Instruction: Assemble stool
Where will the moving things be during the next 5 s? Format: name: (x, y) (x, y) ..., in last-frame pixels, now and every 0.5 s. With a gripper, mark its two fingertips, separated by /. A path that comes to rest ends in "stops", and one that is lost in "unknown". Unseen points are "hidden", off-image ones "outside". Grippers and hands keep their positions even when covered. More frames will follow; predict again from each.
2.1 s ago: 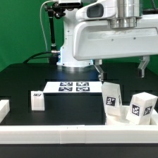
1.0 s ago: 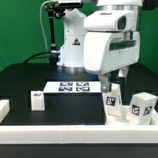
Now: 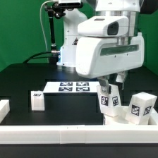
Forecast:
white stool leg: (110, 101) (111, 101) (113, 102) (115, 102) (116, 103) (118, 103) (119, 104) (120, 104) stops
white stool leg: (141, 109) (140, 109) (142, 109) (145, 108) stops
gripper: (108, 93)/(116, 90) (106, 93)/(118, 91) (106, 92)/(121, 93) (108, 92)/(123, 94) (109, 91)/(122, 94) (113, 92)/(121, 95) (116, 92)/(117, 95) (118, 88)/(123, 92) (116, 88)/(132, 92) (111, 90)/(140, 91) (108, 91)/(139, 90)

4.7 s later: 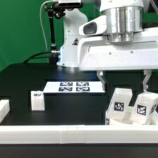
white stool leg: (145, 108) (145, 108) (145, 108) (144, 108) (144, 108) (143, 107) (145, 106) (146, 105) (147, 104) (146, 101) (146, 103)
gripper: (110, 90)/(140, 90) (107, 91)/(138, 90) (109, 93)/(134, 90) (111, 96)/(130, 92) (110, 97)/(122, 92) (112, 96)/(118, 93) (111, 95)/(119, 94) (109, 94)/(123, 95) (118, 93)/(134, 95) (118, 92)/(133, 95) (113, 92)/(134, 95)

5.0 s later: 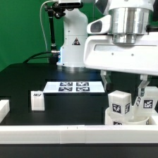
gripper: (113, 92)/(134, 95) (75, 75)/(103, 78) (78, 76)/(106, 79) (46, 81)/(75, 83) (37, 82)/(67, 83) (30, 87)/(57, 87) (35, 87)/(61, 86) (34, 86)/(59, 85) (26, 91)/(51, 90) (24, 92)/(49, 92) (23, 93)/(47, 94)

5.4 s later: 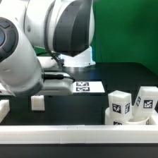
white stool leg: (38, 100) (38, 100) (45, 95) (55, 88) (64, 80) (63, 77) (73, 77) (86, 78) (95, 83) (105, 83) (115, 81)
gripper: (24, 95)/(48, 95) (26, 103)/(49, 103) (30, 104)/(46, 104) (31, 103)/(43, 103) (53, 86)/(66, 87) (56, 80)/(69, 81) (68, 75)/(82, 76) (73, 77)/(88, 77) (90, 74)/(106, 74) (98, 73)/(113, 74) (109, 72)/(124, 72)

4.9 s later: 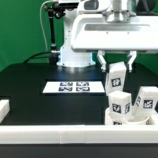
white stool leg: (120, 107) (120, 107) (120, 107) (120, 107) (120, 107) (120, 106) (120, 106) (120, 106) (120, 107) (120, 107) (117, 105)
white stool leg: (146, 103) (146, 103) (146, 103) (146, 103) (146, 103) (146, 102) (146, 102) (146, 102) (146, 102) (146, 103) (142, 101)
white stool leg: (116, 81) (116, 82) (121, 82) (124, 83) (124, 84) (124, 86) (123, 87) (124, 88) (124, 88) (123, 89) (119, 92)
round white stool seat: (127, 118) (127, 118) (127, 118) (127, 118) (127, 118) (127, 118) (127, 118) (127, 118) (127, 118) (127, 118) (123, 117)
gripper: (109, 71)/(124, 72) (112, 72)/(127, 72) (118, 72)/(132, 72) (123, 73)/(135, 74) (121, 74)/(133, 75) (118, 77)/(130, 78) (120, 78)/(132, 79) (120, 79)/(133, 80) (121, 79)/(133, 80) (120, 79)/(133, 80) (116, 83)/(128, 84)

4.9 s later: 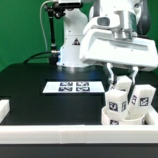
gripper: (116, 83)/(128, 84) (116, 83)/(128, 84) (112, 74)/(136, 76) (109, 70)/(134, 71) (102, 71)/(128, 72) (106, 74)/(131, 73) (112, 75)/(130, 73) (112, 76)/(124, 73) (112, 78)/(112, 74) (116, 79)/(108, 74) (121, 83)/(112, 77)

